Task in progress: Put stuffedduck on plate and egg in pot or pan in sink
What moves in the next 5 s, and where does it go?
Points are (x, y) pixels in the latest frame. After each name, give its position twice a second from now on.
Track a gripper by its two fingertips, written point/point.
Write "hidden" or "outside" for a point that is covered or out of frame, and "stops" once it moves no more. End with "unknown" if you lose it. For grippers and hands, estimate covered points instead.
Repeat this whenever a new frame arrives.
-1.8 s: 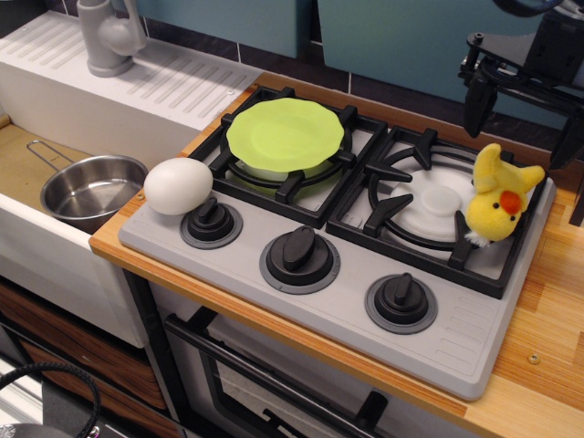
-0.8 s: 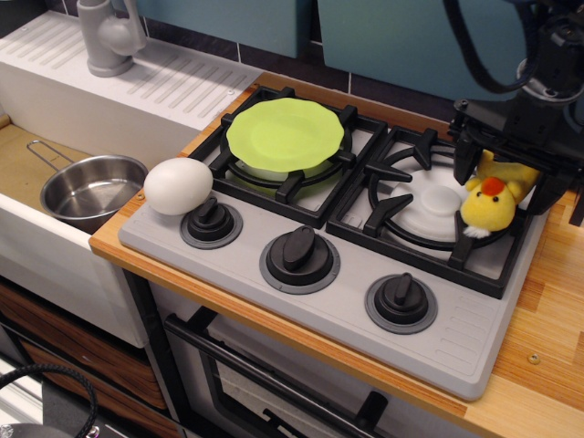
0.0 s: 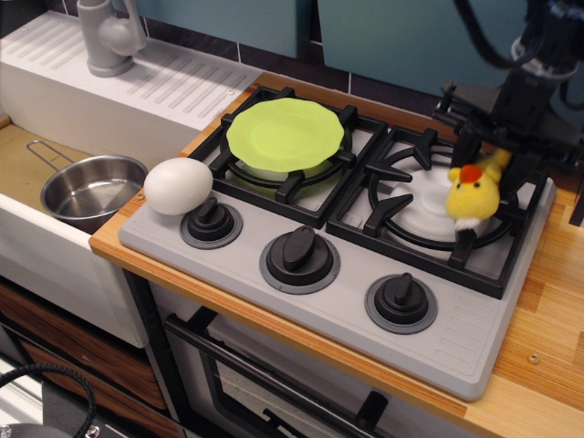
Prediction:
yellow stuffed duck: (483, 180) (482, 141) (422, 107) (382, 101) (329, 101) (318, 101) (308, 103) (306, 113) (315, 122) (319, 124) (319, 124)
black robot gripper: (457, 173)/(505, 195) (456, 139)/(501, 163) (406, 105)/(446, 125) (367, 102)/(404, 121) (317, 101)/(351, 121) (308, 101)/(341, 121) (298, 103)/(333, 123) (287, 104)/(330, 132) (294, 82)/(344, 116) (318, 27)/(371, 62) (323, 12)/(377, 47)

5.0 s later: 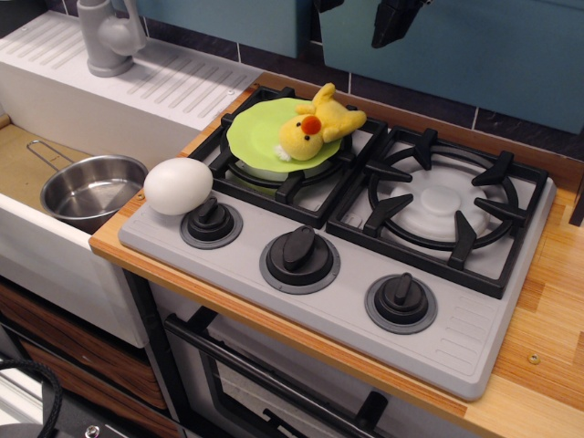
white egg: (178, 186) (178, 186) (178, 186) (178, 186) (178, 186) (178, 186) (177, 186) (173, 186) (170, 185) (154, 167) (124, 141)
black robot gripper: (323, 12)/(377, 47) (270, 45)/(321, 84) (217, 78)/(265, 121) (172, 107)/(220, 153) (163, 125)/(216, 167) (156, 139)/(209, 179) (152, 153)/(202, 190) (150, 167)/(198, 201) (147, 182)/(193, 213) (136, 162)/(175, 193) (110, 136)/(145, 166)

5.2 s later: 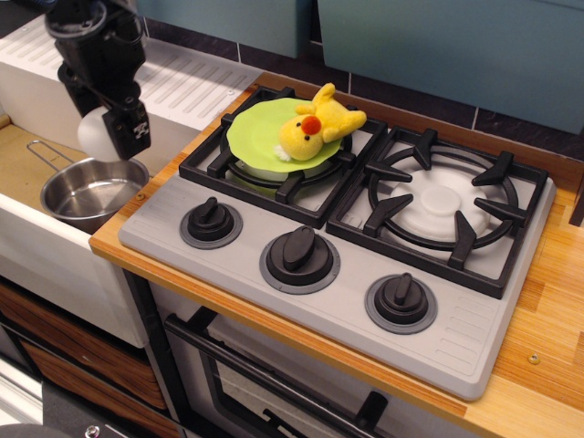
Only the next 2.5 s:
white egg: (108, 133) (104, 151) (99, 168) (91, 190) (95, 184) (111, 186)
black robot gripper: (96, 129)/(129, 159) (91, 146)/(122, 175) (86, 163)/(116, 191) (72, 175)/(104, 205) (59, 127)/(95, 161) (43, 71)/(81, 106)

